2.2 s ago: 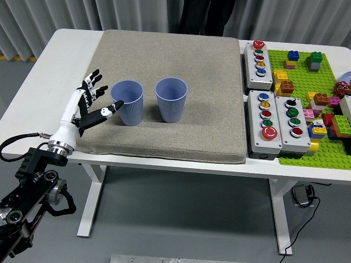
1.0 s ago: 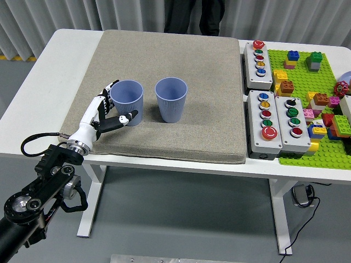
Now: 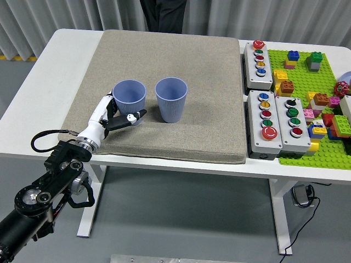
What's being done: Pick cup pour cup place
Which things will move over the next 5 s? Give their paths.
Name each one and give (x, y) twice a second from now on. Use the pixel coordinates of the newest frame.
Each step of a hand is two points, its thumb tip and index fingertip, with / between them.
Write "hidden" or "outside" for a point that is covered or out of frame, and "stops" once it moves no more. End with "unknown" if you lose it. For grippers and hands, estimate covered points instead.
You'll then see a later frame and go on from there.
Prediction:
blue ribbed cup: (130, 101) (129, 102) (130, 102) (129, 92) (134, 72) (140, 64) (141, 63) (145, 63) (149, 65) (152, 65) (153, 63)
robot hand: (146, 111)/(127, 83) (145, 110)/(126, 84) (144, 107)/(126, 85) (144, 98)/(126, 74) (148, 85)/(133, 53) (150, 82)/(146, 47) (149, 82)/(152, 47) (151, 82)/(156, 48) (155, 84)/(161, 48) (157, 84)/(164, 48) (157, 82)/(166, 46)
human hand on the left: outside outside (134, 6)/(129, 11) (121, 9)/(116, 15) (103, 8)/(98, 13) (132, 5)/(127, 10) (185, 3)/(181, 6) (216, 0)/(212, 2) outside outside outside

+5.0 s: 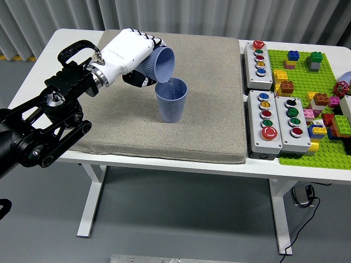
blue ribbed cup: (153, 63) (150, 64) (151, 63) (152, 63) (153, 64) (154, 62) (149, 54) (139, 48) (123, 61) (113, 75) (116, 91)
robot hand: (157, 82)/(166, 46) (154, 82)/(163, 47) (154, 81)/(164, 46) (154, 81)/(165, 47) (155, 81)/(167, 48) (155, 80)/(167, 47) (156, 73)/(159, 35) (154, 63)/(137, 26) (140, 69)/(114, 41) (131, 80)/(104, 57) (134, 95)/(108, 72)
human hand on the left: outside outside outside outside outside outside outside outside outside (290, 5)/(287, 9) (250, 1)/(247, 3)
human hand on the right: outside outside outside outside outside outside outside outside outside (308, 22)/(313, 25) (262, 17)/(266, 20)

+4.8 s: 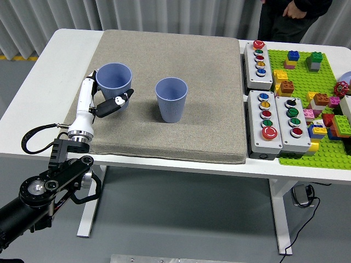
blue ribbed cup: (115, 86) (118, 98) (120, 99) (118, 101) (121, 103) (122, 105) stops
robot hand: (133, 90)/(107, 67) (136, 101)/(111, 79) (137, 102)/(112, 81) (135, 105)/(111, 83) (137, 105)/(114, 85) (137, 105)/(115, 86) (139, 108)/(117, 87) (141, 111)/(121, 83) (141, 111)/(117, 79) (130, 93)/(104, 62) (95, 68)/(81, 55)
human hand on the left: (265, 1)/(263, 3) (226, 1)/(224, 3) (202, 19)/(200, 24) (203, 27)/(201, 32) (187, 30)/(184, 34) stops
human hand on the right: (284, 15)/(288, 17) (230, 20)/(234, 24) (230, 36)/(235, 39) (234, 37)/(237, 39) (207, 33)/(207, 36) (199, 34)/(203, 36) (202, 34)/(207, 36) stops

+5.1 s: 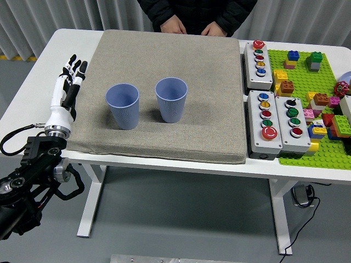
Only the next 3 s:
robot hand: (86, 62)/(75, 55) (66, 64)/(75, 65) (67, 63)/(76, 64) (70, 62)/(80, 63) (72, 61)/(83, 63) (71, 61)/(83, 63) (67, 58)/(79, 58)

